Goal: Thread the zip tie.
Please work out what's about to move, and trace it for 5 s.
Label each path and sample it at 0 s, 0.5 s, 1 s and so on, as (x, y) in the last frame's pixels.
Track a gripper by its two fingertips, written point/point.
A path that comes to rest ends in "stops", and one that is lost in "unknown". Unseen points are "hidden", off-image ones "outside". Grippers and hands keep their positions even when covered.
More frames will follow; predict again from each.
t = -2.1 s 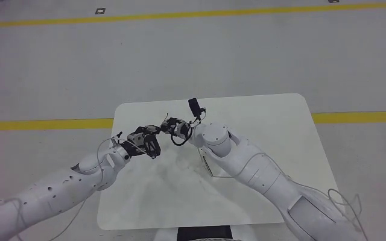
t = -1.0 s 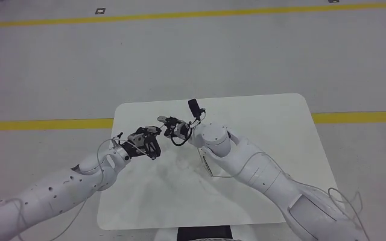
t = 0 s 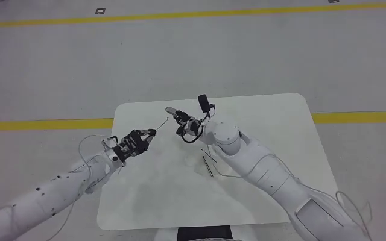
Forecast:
black zip tie: (159, 127) (156, 131) (154, 136) (154, 142) (156, 146) (161, 151) (164, 157) (167, 159) stops
robot's left gripper: (151, 129)/(151, 130) (148, 133)/(148, 133) (143, 139)/(143, 139) (146, 145)/(146, 145) (149, 150)/(149, 150) (155, 156)/(155, 156) (158, 160)/(158, 161) (160, 161)/(160, 161) stops
robot's right gripper: (162, 106)/(175, 129) (162, 110)/(175, 131) (162, 110)/(175, 131) (163, 110)/(175, 131) (170, 118)/(175, 138) (175, 122)/(175, 143) (175, 126)/(173, 148) (178, 131)/(175, 154) (176, 133)/(173, 155) (179, 135)/(175, 158) (172, 141)/(170, 155)

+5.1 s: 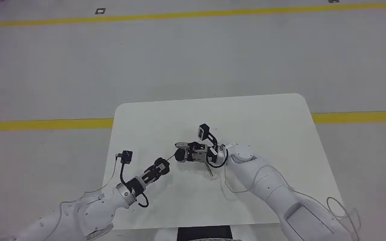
black zip tie: (168, 159) (168, 159) (168, 159) (169, 159) (170, 158) (170, 158) (171, 155) (171, 152) (169, 151) stops
robot's left gripper: (163, 162)/(163, 162) (163, 162)/(163, 162) (163, 162)/(163, 162) (163, 162)/(163, 162) (163, 162)/(163, 162) (163, 162)/(163, 162) (163, 162)/(163, 162) (155, 162)/(163, 156) (154, 162)/(161, 152) (158, 157)/(163, 149) (163, 151)/(163, 151)
robot's right gripper: (171, 142)/(170, 154) (172, 144)/(171, 151) (172, 146)/(171, 148) (173, 144)/(172, 146) (174, 143)/(173, 147) (174, 146)/(174, 146) (175, 146)/(175, 146) (173, 141)/(173, 142) (171, 142)/(171, 142) (171, 144)/(170, 144) (169, 144)/(169, 144)

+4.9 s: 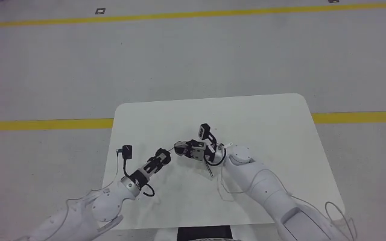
black zip tie: (167, 152) (165, 153) (165, 155) (165, 157) (164, 157) (163, 159) (164, 166) (158, 170) (153, 174) (154, 171) (153, 169)
robot's left gripper: (163, 151)/(163, 151) (163, 151)/(163, 150) (163, 152)/(164, 150) (165, 152)/(165, 152) (164, 152)/(164, 152) (165, 154)/(165, 154) (167, 161)/(167, 161) (161, 167)/(161, 167) (155, 173)/(154, 173) (157, 169)/(157, 169) (156, 167)/(156, 167)
robot's right gripper: (169, 144)/(169, 144) (167, 146)/(167, 146) (167, 147)/(167, 148) (167, 147)/(167, 148) (167, 148)/(167, 149) (180, 133)/(177, 152) (184, 125)/(182, 146) stops

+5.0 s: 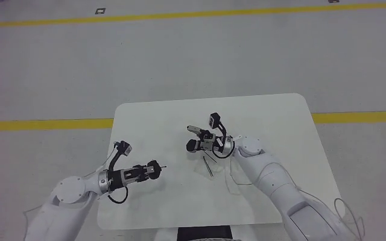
black zip tie: (153, 169) (147, 164) stops
robot's left gripper: (156, 168)/(156, 168) (149, 162)/(149, 162) stops
robot's right gripper: (184, 125)/(182, 146) (184, 125)/(182, 146) (177, 128)/(181, 142) (173, 143)/(187, 150) (173, 143)/(187, 149) (181, 150)/(200, 152) (183, 157)/(203, 156) (182, 160)/(203, 160) (181, 163)/(206, 158) (183, 164)/(208, 156) (188, 164)/(206, 157)

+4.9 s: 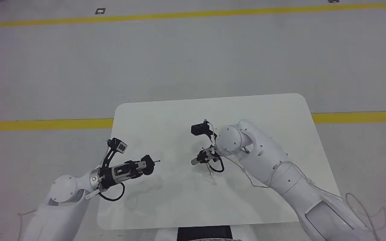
robot's right gripper: (185, 164)/(209, 156) (195, 163)/(205, 159) (198, 165)/(203, 163) (199, 167)/(204, 164) (199, 164)/(204, 162) (200, 165)/(206, 162) (203, 165)/(203, 165) stops

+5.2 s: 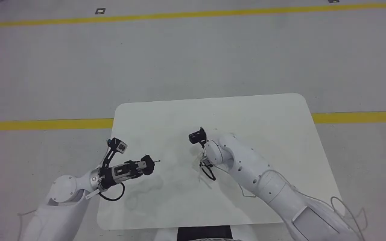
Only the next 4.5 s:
black zip tie: (148, 164) (148, 164) (148, 164) (148, 164) (147, 161) (150, 161) (156, 156) (158, 154) stops
black zip tie: (206, 164) (206, 162) (204, 158) (199, 152) (188, 135) (186, 123) (192, 113) (194, 111) stops
robot's left gripper: (149, 162)/(149, 162) (149, 162)/(149, 162) (149, 162)/(149, 162) (149, 162)/(149, 162) (149, 158)/(149, 158) (152, 158)/(152, 158) (157, 153)/(157, 153) (159, 150)/(159, 150) stops
robot's right gripper: (201, 163)/(201, 163) (200, 162)/(201, 162) (198, 158)/(199, 158) (191, 150)/(191, 150) (182, 134)/(183, 134) (180, 120)/(180, 120) (187, 111)/(187, 111) stops

